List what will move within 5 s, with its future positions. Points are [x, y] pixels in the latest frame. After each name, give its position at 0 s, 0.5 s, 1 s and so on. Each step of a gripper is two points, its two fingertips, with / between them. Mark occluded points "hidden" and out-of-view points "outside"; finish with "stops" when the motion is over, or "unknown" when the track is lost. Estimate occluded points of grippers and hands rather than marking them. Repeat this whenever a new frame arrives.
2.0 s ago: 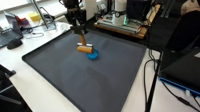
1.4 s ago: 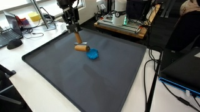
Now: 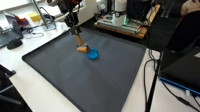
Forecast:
wooden hand roller: [82, 46] [80, 42] [80, 40] [80, 39] [82, 39] [83, 38] [83, 38] [83, 38] [84, 40] [85, 35] [88, 31]
gripper: [75, 33]/[78, 32] [73, 31]/[75, 30] [73, 28]/[73, 26] [75, 29]/[75, 27] [76, 28]/[76, 27] [80, 28]/[79, 27] [81, 28]/[80, 26] [82, 27]/[82, 26] [82, 26]/[84, 26] [82, 21]/[84, 22] [85, 9]/[90, 8]

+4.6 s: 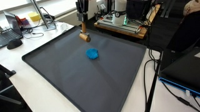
wooden hand roller: [85, 34] [89, 30] [94, 26] [92, 29] [91, 37] [91, 43] [92, 47] stops
gripper: [82, 18]/[84, 19] [86, 8]/[91, 7] [87, 10]/[93, 9] [85, 12]/[92, 12] [86, 22]/[92, 23] [86, 30]/[92, 31] [87, 35]/[93, 36] stops

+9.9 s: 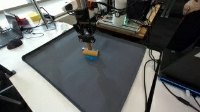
wooden hand roller: [90, 51] [90, 51] [90, 52] [90, 52] [90, 53] [90, 54] [90, 55] [89, 56] [89, 57] [89, 58] [88, 64]
gripper: [84, 39]/[91, 40] [85, 40]/[91, 40] [84, 40]/[91, 41] [84, 41]/[90, 41] [84, 42]/[90, 42] [84, 43]/[90, 43] [83, 44]/[90, 44] [83, 45]/[90, 45] [83, 46]/[90, 46] [83, 47]/[89, 47] [82, 51]/[89, 51]

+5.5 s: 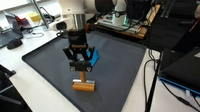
wooden hand roller: [83, 83] [83, 80] [83, 76] [85, 58] [85, 43] [79, 40] [78, 41] [76, 44] [75, 44] [76, 44] [78, 42]
gripper: [78, 67]/[87, 67] [77, 69]/[85, 69] [76, 59]/[84, 59] [78, 38]/[86, 38] [78, 25]/[84, 24] [71, 21]/[76, 20] [72, 23]/[77, 22] [68, 27]/[70, 28] [71, 27]/[70, 30] [72, 28]/[70, 31] [71, 26]/[70, 29]

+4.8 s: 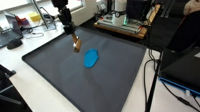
wooden hand roller: [76, 43] [80, 40] [84, 37] [85, 37] [87, 38] [90, 43] [94, 47] [100, 46] [102, 44] [101, 50] [101, 55]
gripper: [71, 27]/[70, 30] [73, 23]/[72, 25] [81, 19]/[82, 21] [84, 16]/[86, 19] [87, 19]/[92, 21] [89, 23]/[96, 26] [93, 28]/[101, 29] [96, 29]/[105, 29] [99, 28]/[107, 27] [103, 36]/[110, 33] [103, 45]/[109, 42]

